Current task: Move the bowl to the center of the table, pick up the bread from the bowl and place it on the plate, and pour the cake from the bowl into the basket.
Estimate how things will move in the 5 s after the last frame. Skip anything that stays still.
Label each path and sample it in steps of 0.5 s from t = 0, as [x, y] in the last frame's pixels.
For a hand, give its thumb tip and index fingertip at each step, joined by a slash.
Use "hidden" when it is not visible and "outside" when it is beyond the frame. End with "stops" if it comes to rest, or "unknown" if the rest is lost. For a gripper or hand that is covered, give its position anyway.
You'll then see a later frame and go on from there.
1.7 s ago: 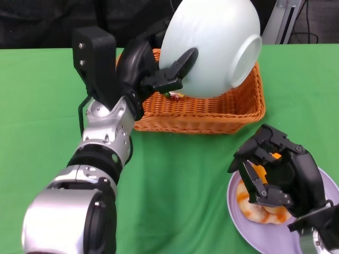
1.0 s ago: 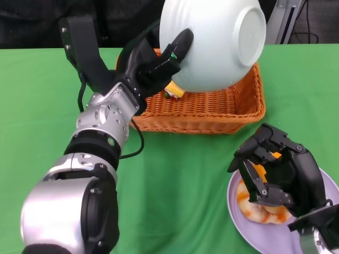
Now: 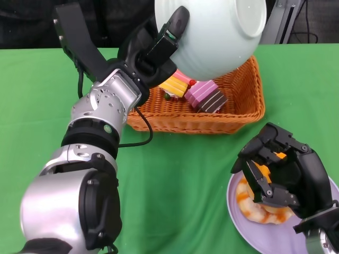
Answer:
pale blue bowl: [209, 24] [209, 20] [208, 17] [206, 14] [205, 14] [209, 12] [210, 5] [183, 10] [167, 21] [135, 47] [122, 79]
left robot hand: [184, 9]/[179, 11] [183, 4]/[179, 8] [180, 0]/[178, 5] [173, 0]/[175, 3] [171, 0]/[174, 3] [175, 0]/[176, 2] [182, 4]/[172, 0] [160, 24]/[142, 0] [148, 66]/[132, 19] [124, 111]/[103, 82] [115, 148]/[108, 130]
right robot hand: [243, 159]/[232, 172] [243, 159]/[233, 172] [243, 160]/[234, 173] [244, 161]/[235, 175] [244, 161]/[235, 175] [244, 162]/[235, 176] [244, 163]/[234, 177] [244, 163]/[235, 177] [245, 164]/[236, 178] [251, 161]/[240, 175] [252, 159]/[241, 173]

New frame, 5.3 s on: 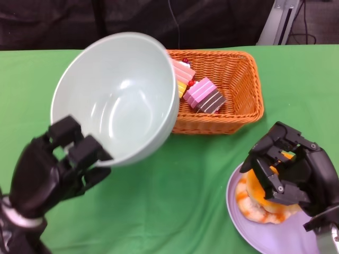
pale blue bowl: [115, 99] [122, 133] [128, 166] [131, 167] [133, 168] [138, 171] [149, 181] [147, 183] stops
left robot hand: [109, 170]/[111, 158] [105, 196]/[111, 186] [102, 223]/[111, 214] [105, 224]/[115, 216] [109, 225]/[120, 217] [112, 228]/[133, 210] [114, 234]/[141, 182] [110, 237]/[137, 165] [106, 216]/[119, 137] [97, 171]/[92, 107] [84, 139]/[77, 108]
right robot hand: [253, 158]/[241, 171] [255, 153]/[243, 167] [256, 148]/[244, 164] [256, 148]/[244, 164] [256, 149]/[243, 164] [256, 149]/[243, 164] [256, 150]/[244, 165] [256, 150]/[244, 165] [256, 150]/[244, 166] [258, 150]/[246, 166] [263, 150]/[251, 164]

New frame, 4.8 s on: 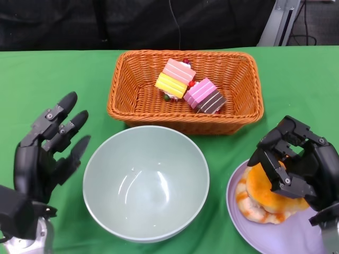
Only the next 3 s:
left robot hand: [88, 137]/[75, 94] [77, 141]/[79, 128] [84, 142]/[87, 133] [86, 141]/[90, 134] [87, 140]/[90, 133] [87, 137]/[90, 130] [86, 135]/[89, 128]
right robot hand: [260, 150]/[248, 165] [266, 150]/[255, 164] [272, 148]/[261, 162] [276, 141]/[264, 154] [278, 136]/[266, 149] [279, 133]/[267, 146] [280, 131]/[268, 144]

